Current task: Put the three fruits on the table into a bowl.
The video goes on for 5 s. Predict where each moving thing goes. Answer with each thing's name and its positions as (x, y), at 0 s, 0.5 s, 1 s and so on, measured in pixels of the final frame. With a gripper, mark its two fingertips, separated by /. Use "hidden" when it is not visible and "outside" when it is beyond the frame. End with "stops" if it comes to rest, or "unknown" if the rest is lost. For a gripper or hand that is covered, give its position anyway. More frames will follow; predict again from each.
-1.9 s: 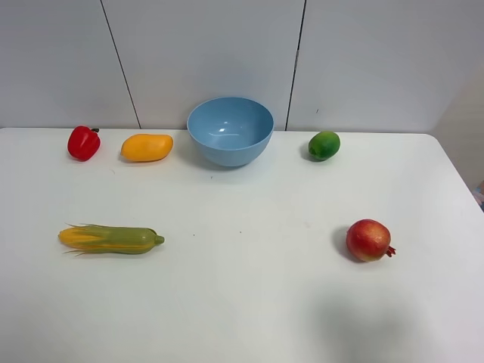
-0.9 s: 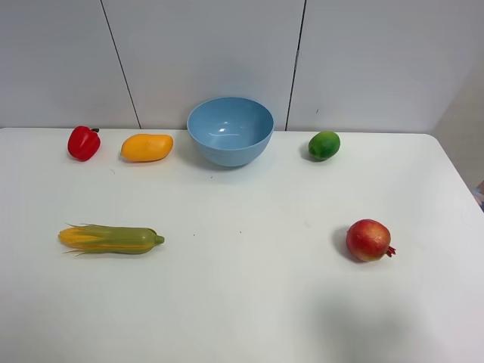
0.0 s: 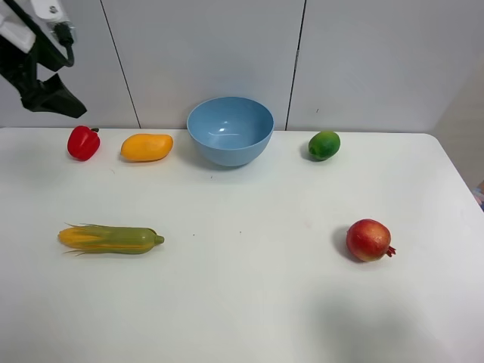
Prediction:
yellow-orange mango: (147, 147) (147, 147) (147, 147) (147, 147) (147, 147) (147, 147) (143, 136) (160, 125) (187, 114) (214, 106) (242, 141)
left gripper: (83, 114)/(78, 108) (134, 120)/(128, 112) (145, 138)/(139, 126) (154, 148)/(149, 123) (150, 155)/(147, 125) (152, 169)/(149, 137) (152, 153)/(144, 128) (172, 138)/(158, 119) (201, 125)/(181, 112) (230, 114)/(202, 106) (238, 115)/(189, 101)

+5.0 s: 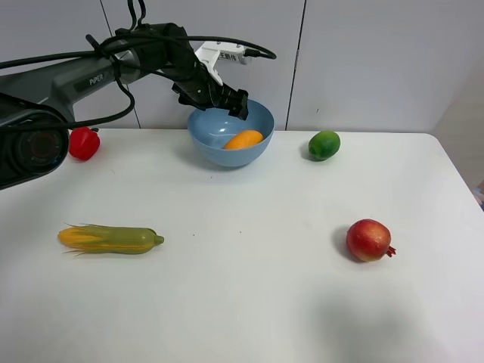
yellow-orange mango: (243, 141) (233, 138) (231, 138) (221, 134) (226, 136) (223, 135) stops
left gripper: (243, 119)/(194, 105) (183, 71)/(136, 54) (45, 62)/(4, 38) outside outside outside outside outside outside outside outside

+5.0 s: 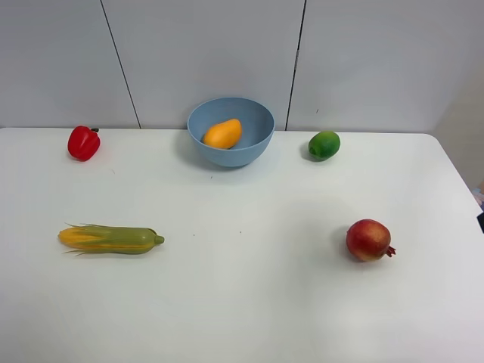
red pomegranate: (369, 240) (369, 240) (369, 240) (369, 240) (369, 240) (368, 234) (341, 202) (274, 151) (235, 123) (239, 130) (243, 136)
right gripper: outside outside (382, 244)/(385, 229) (365, 251)/(370, 228) (354, 260)/(362, 228) (352, 257)/(363, 224) (322, 218)/(338, 193) (254, 163)/(276, 145) (229, 127)/(257, 115) (265, 121)/(305, 113) (301, 114)/(353, 111)

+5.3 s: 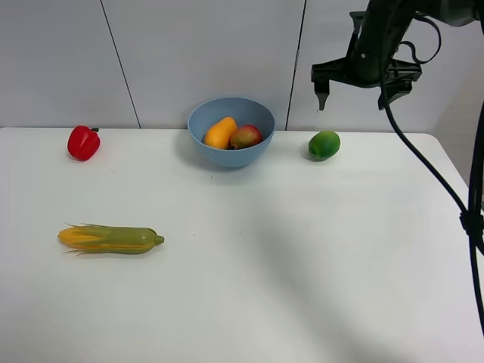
green lime: (324, 145) (324, 145) (324, 145) (324, 145) (324, 145) (295, 131) (266, 116) (237, 102) (229, 112) (222, 122) (223, 123)
right gripper: (321, 110)/(380, 110) (334, 111)/(389, 121) (315, 119)/(359, 141) (309, 128)/(347, 152) (302, 138)/(336, 163) (276, 130)/(305, 143) (250, 123)/(275, 123) (225, 116)/(244, 104) (221, 120)/(241, 107) (227, 122)/(252, 107) (267, 115)/(319, 91)

